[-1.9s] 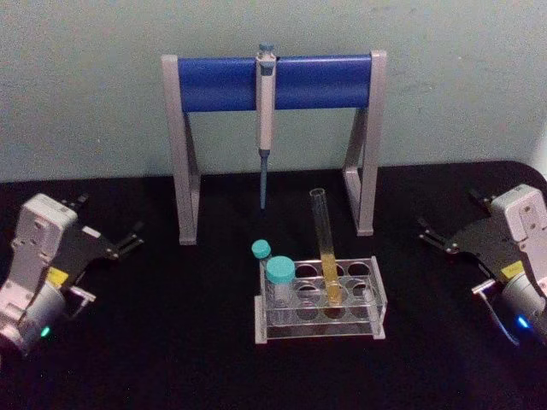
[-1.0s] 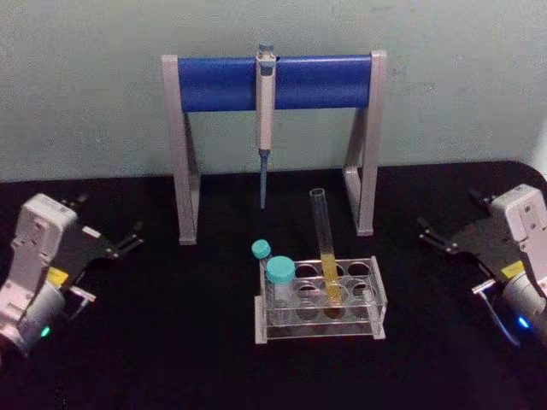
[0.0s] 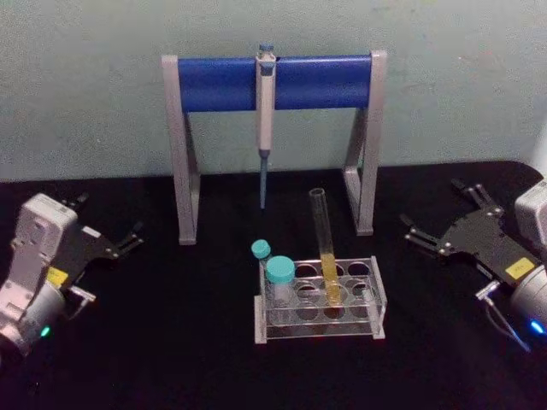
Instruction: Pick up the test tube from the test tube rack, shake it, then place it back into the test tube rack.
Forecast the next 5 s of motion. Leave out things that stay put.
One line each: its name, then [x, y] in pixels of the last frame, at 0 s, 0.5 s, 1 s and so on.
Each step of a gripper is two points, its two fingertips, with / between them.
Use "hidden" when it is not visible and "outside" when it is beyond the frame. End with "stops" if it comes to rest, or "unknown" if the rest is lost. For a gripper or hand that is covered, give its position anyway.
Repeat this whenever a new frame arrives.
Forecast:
glass test tube with yellow liquid: [326, 249] [326, 249] [326, 249] [326, 249] [326, 249] [326, 249] [327, 247] [328, 246] [331, 235] [337, 211] [356, 180]
robot's right gripper: [406, 216]/[454, 182] [363, 228]/[406, 190] [321, 227]/[358, 190] [304, 226]/[341, 194] [301, 231]/[337, 198] [301, 230]/[337, 198] [308, 223]/[329, 204] [315, 217]/[324, 209] [316, 215]/[324, 207] [323, 190]/[332, 182] [350, 148]/[361, 140]

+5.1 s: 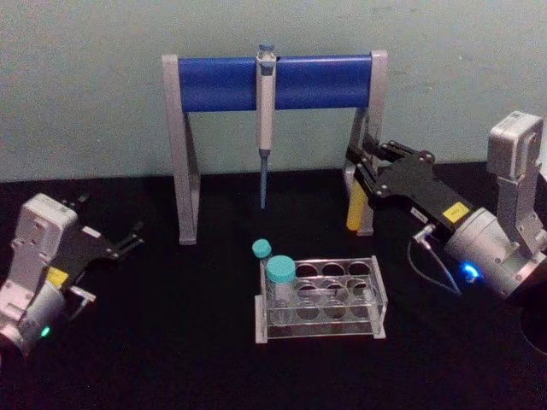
glass test tube with yellow liquid: [362, 173] [341, 170] [343, 205] [349, 196] [356, 174] [365, 171] [377, 180] [381, 189] [374, 197] [368, 204] [375, 184]
robot's right gripper: [355, 145]/[367, 137] [337, 138]/[348, 130] [325, 174]/[333, 164] [383, 177]/[393, 168] [368, 140]/[379, 132] [323, 151]/[332, 143] [353, 176]/[361, 167] [372, 137]/[382, 129] [336, 130]/[346, 122] [335, 172]/[341, 162] [377, 159]/[386, 149]

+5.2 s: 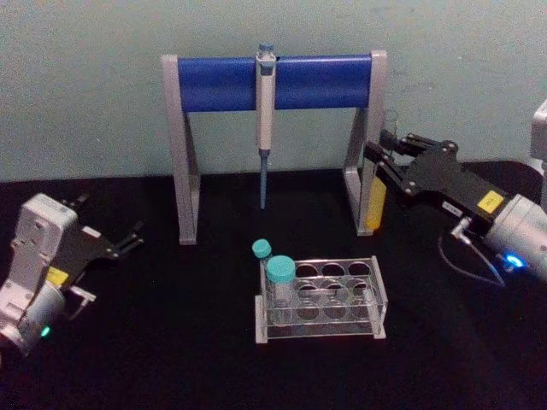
glass test tube with yellow liquid: [381, 169] [339, 165] [338, 196] [348, 201] [340, 210] [339, 216] [336, 224] [333, 233] [329, 241] [327, 246] [327, 249]
robot's right gripper: [373, 141]/[383, 132] [334, 136]/[344, 127] [334, 174]/[341, 163] [340, 175]/[348, 165] [332, 184]/[340, 174] [332, 188]/[340, 179] [328, 197]/[336, 188] [324, 206]/[331, 197] [318, 214]/[325, 205] [316, 220]/[323, 211] [315, 222]/[322, 213]

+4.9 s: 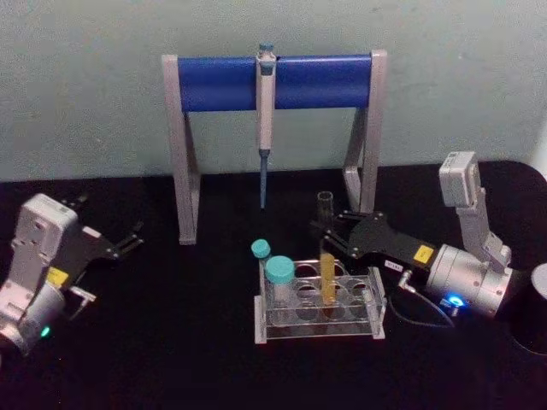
robot's right gripper: [315, 222]/[322, 213] [315, 223]/[322, 214] [315, 223]/[322, 214] [309, 228]/[325, 207] [304, 236]/[332, 201] [304, 236]/[332, 201] [338, 172]/[378, 142] [397, 178]/[446, 163] [395, 212]/[442, 200] stops

